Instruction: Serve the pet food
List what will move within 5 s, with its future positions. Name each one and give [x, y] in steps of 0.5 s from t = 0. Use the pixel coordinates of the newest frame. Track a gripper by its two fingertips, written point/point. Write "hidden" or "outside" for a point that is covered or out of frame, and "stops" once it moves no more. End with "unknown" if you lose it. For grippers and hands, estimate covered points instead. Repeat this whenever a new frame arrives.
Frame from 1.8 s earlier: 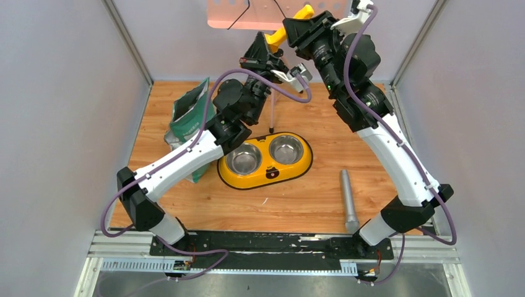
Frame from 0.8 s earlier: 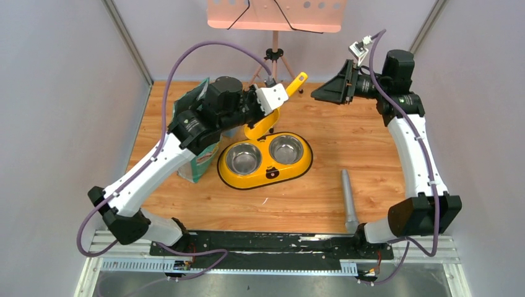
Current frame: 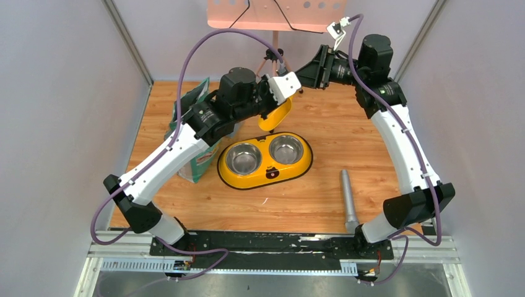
yellow scoop: [282, 107] [281, 107] [285, 105] [284, 100] [272, 91] [256, 81] [240, 85] [224, 102] [212, 116] [210, 123] hidden
green pet food bag: [194, 133] [194, 133] [194, 133] [194, 133] [194, 133] [194, 133] [197, 135] [202, 139] stops
robot's left gripper: [282, 95]/[282, 95] [281, 94]/[281, 94] [271, 86]/[281, 105] [186, 56]/[209, 72] [173, 93]/[191, 102] [184, 98]/[185, 98] [198, 101]/[198, 101] [200, 102]/[200, 102] [208, 103]/[208, 103] stops
robot's right gripper: [286, 79]/[289, 80] [286, 85]/[288, 85] [290, 88]/[292, 88] [293, 83]/[296, 82] [279, 83]/[283, 82] [269, 69]/[272, 67] [231, 67]/[232, 63] [225, 91]/[227, 86] [208, 116]/[210, 110] [206, 118]/[208, 112] [205, 126]/[206, 121]

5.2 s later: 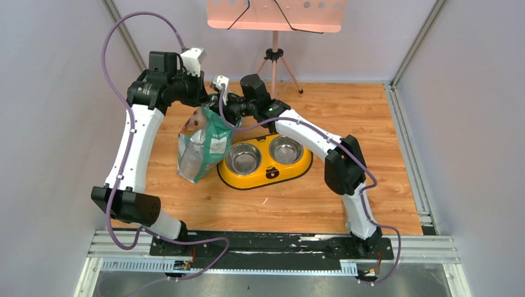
yellow scoop: hidden hidden [218, 102] [221, 98] [226, 91] [237, 84] [258, 79] [284, 91] [306, 116] [312, 130] [309, 134]
robot's left gripper: [208, 99]/[208, 99] [209, 98]/[209, 98] [201, 95]/[201, 95] [194, 95]/[194, 95] [190, 96]/[190, 96] [186, 96]/[186, 96] [181, 93]/[181, 93] stops
robot's right gripper: [206, 127]/[208, 122] [215, 113]/[217, 112] [224, 92]/[227, 95] [233, 81]/[236, 85] [240, 74]/[242, 79] [251, 67]/[252, 72] [274, 64]/[274, 70] [299, 77]/[299, 83] [325, 106]/[325, 110] [325, 119]/[326, 122] [312, 121]/[315, 123]

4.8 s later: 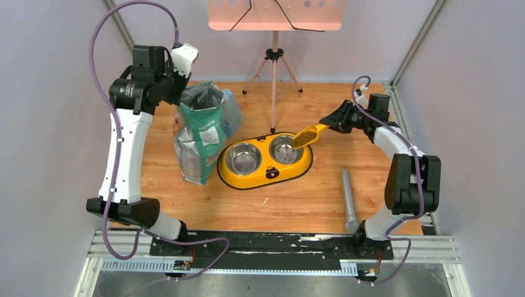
yellow scoop: [311, 134] [304, 134] [286, 99] [242, 86] [218, 107] hidden hidden hidden [216, 99] [219, 98] [222, 93]
robot's left gripper: [179, 92]/[179, 92] [180, 92]/[180, 92] [184, 93]/[184, 93] [189, 93]/[189, 93] [198, 98]/[198, 98] [202, 99]/[202, 99] [202, 100]/[202, 100] [202, 97]/[202, 97] [196, 93]/[196, 93] [191, 95]/[191, 95] [190, 96]/[190, 96]
robot's right gripper: [319, 122]/[322, 124] [307, 122]/[311, 122] [294, 94]/[298, 92] [245, 65]/[247, 60] [216, 108]/[217, 104] [207, 119]/[208, 113] [202, 127]/[203, 122] [205, 122]/[207, 119] [215, 96]/[218, 97] [224, 82]/[227, 85] [235, 80]/[237, 84]

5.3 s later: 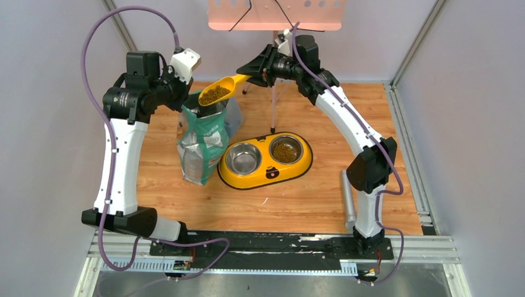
yellow scoop: [223, 89] [234, 91] [250, 88] [265, 101] [271, 119] [264, 133] [257, 144] [251, 130] [242, 88] [228, 87] [220, 104]
robot's right gripper: [237, 72]/[240, 77] [245, 77]/[246, 83] [264, 74]/[265, 80] [280, 86]/[280, 91] [282, 106]/[283, 110] [275, 123]/[278, 126] [259, 130]/[262, 130] [249, 127]/[253, 123] [244, 67]/[249, 62] [230, 93]/[233, 88] [217, 95]/[219, 89]

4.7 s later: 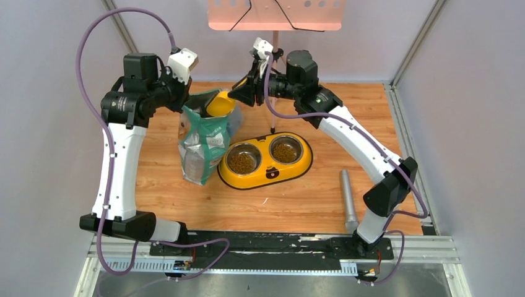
yellow scoop: [225, 99] [216, 107] [212, 114] hidden hidden hidden hidden hidden [226, 100] [229, 97] [231, 92]
robot's left gripper: [190, 97]/[190, 97] [194, 91]/[194, 91] [198, 96]/[198, 96] [202, 96]/[202, 96] [206, 95]/[206, 95] [209, 93]/[209, 93] [209, 93]/[209, 93] [208, 92]/[208, 92] [205, 92]/[205, 92] stops
robot's right gripper: [228, 95]/[231, 89] [214, 108]/[215, 103] [210, 111]/[212, 105] [209, 117]/[211, 111] [208, 123]/[210, 118] [209, 123]/[212, 119] [210, 121]/[213, 119] [213, 113]/[216, 112] [232, 86]/[235, 87] [242, 82]/[244, 86] [245, 75]/[247, 79]

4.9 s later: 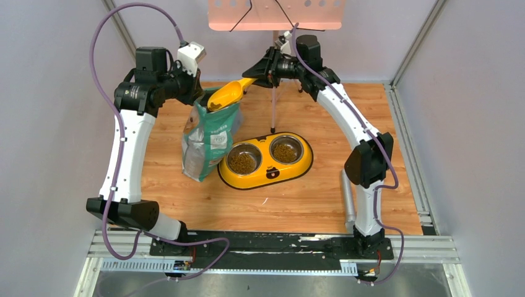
yellow scoop: [231, 93] [238, 85] [244, 80] [255, 75] [271, 74] [296, 86] [316, 108] [320, 127] [311, 133] [303, 126] [267, 87]
robot's left gripper: [203, 93]/[203, 93] [202, 93]/[202, 93] [200, 92]/[200, 92] [198, 91]/[198, 91] [195, 90]/[195, 90] [194, 90]/[194, 90] [193, 89]/[193, 89] [191, 91]/[191, 91] stops
robot's right gripper: [244, 75]/[246, 79] [252, 68]/[254, 73] [258, 64]/[259, 69] [267, 65]/[268, 70] [281, 58]/[282, 63] [310, 68]/[310, 73] [333, 108]/[333, 112] [333, 119]/[335, 122] [317, 122]/[321, 124] [304, 116]/[309, 114] [272, 77]/[276, 72]

